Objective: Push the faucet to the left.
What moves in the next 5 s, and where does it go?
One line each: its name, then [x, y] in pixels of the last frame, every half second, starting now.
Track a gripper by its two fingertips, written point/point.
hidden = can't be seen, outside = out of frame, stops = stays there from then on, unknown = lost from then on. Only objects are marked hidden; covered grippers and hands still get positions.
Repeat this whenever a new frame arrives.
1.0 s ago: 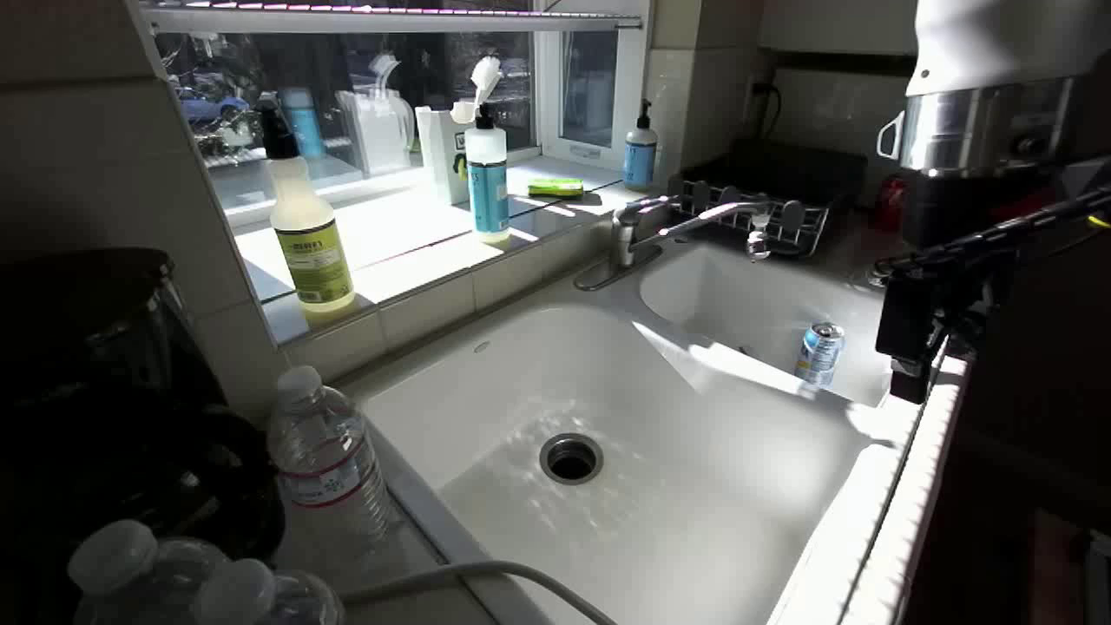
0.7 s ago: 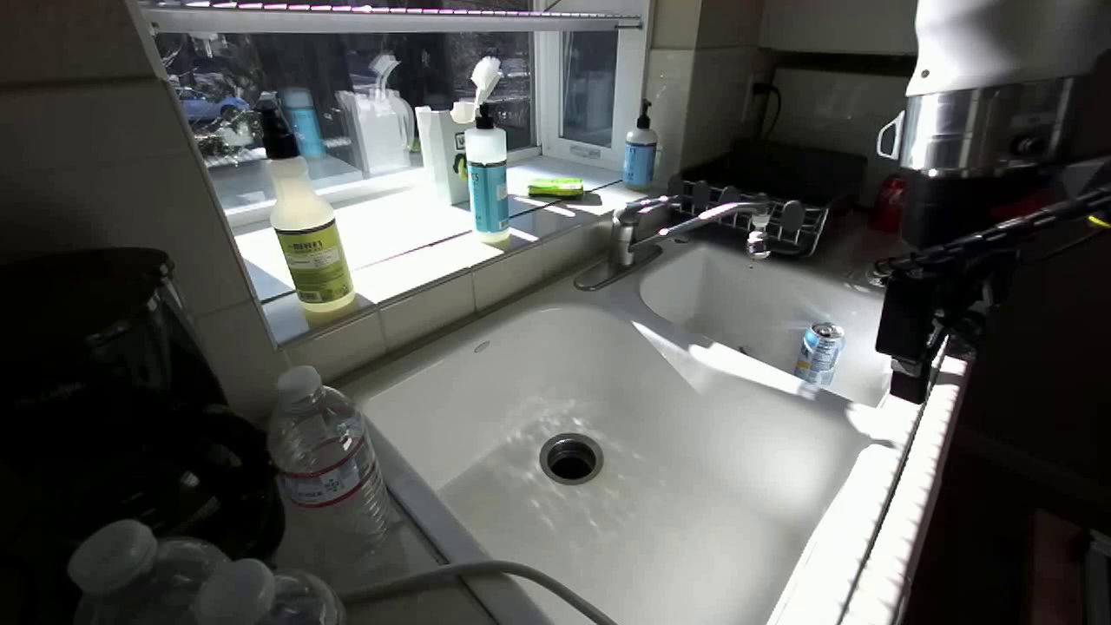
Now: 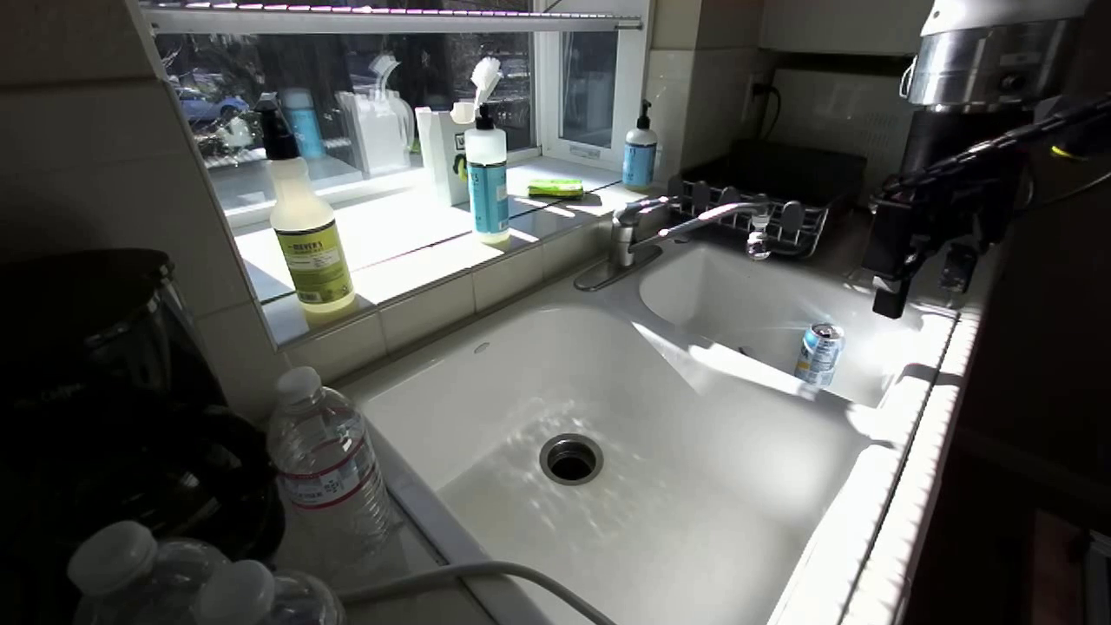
black robot gripper: [887, 314]/[955, 290] [857, 218]/[917, 216] [828, 212]/[875, 207] [810, 214]/[850, 207] [792, 217]/[825, 208] [768, 216]/[801, 207] [749, 220]/[780, 210] [733, 225]/[766, 214] [724, 224]/[758, 214] [715, 226]/[749, 215] [698, 232]/[733, 219]

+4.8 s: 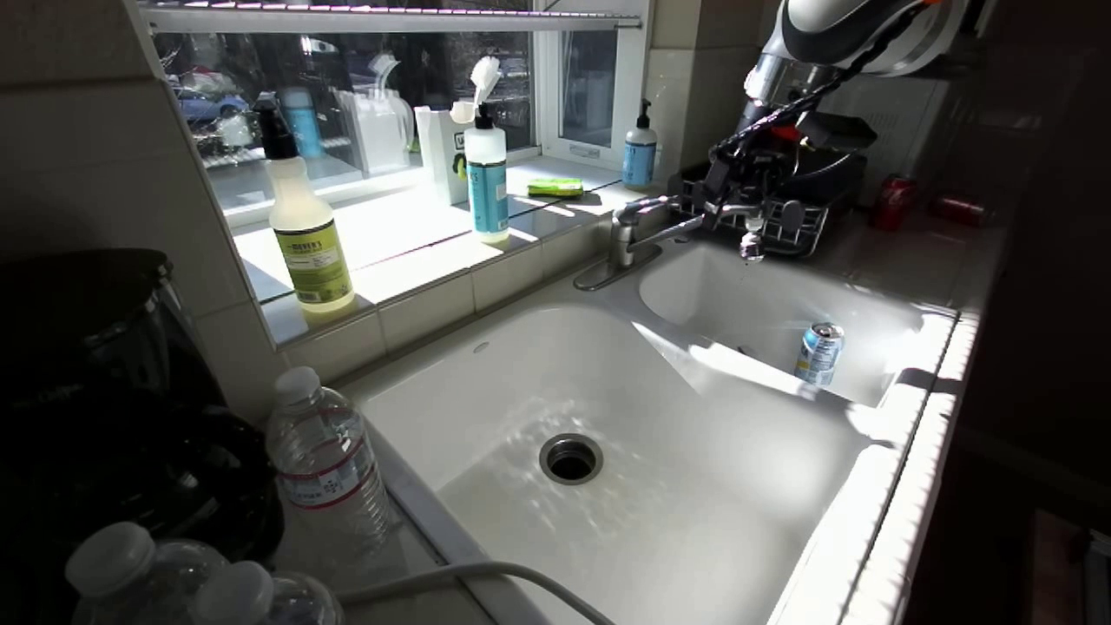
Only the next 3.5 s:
chrome faucet spout: [691, 231] [683, 233] [670, 236] [658, 239] stops
black robot gripper: [706, 229]/[741, 217] [684, 237]/[721, 223] [657, 242]/[696, 227] [631, 248]/[671, 231] [624, 245]/[664, 229] [653, 225]/[694, 213] [699, 198]/[743, 190] [724, 184]/[769, 177]

